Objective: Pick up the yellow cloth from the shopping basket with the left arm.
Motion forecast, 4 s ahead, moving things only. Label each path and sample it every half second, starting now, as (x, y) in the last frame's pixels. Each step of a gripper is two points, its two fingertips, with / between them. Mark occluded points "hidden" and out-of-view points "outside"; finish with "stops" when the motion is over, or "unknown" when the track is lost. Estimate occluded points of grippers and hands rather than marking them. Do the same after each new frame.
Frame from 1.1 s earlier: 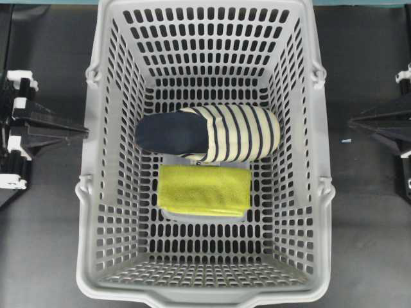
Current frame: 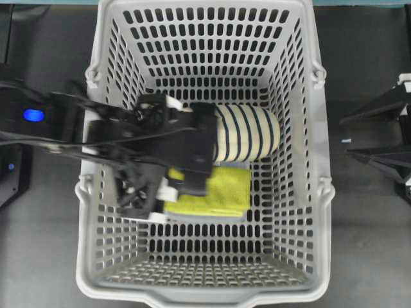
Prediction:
yellow cloth: (204, 190) (202, 190) (201, 190) (200, 190) (199, 181) (200, 175) (200, 173) (204, 157) (202, 154)
robot's left gripper: (204, 163)/(199, 186) (225, 171)/(216, 218) (210, 189)/(206, 213) (222, 185)/(219, 196) (221, 168)/(219, 181) (222, 163)/(220, 176) (222, 162)/(220, 175) (224, 149)/(222, 162) (223, 146)/(221, 159)
robot's right gripper: (360, 173)/(355, 132) (363, 181)/(355, 126) stops

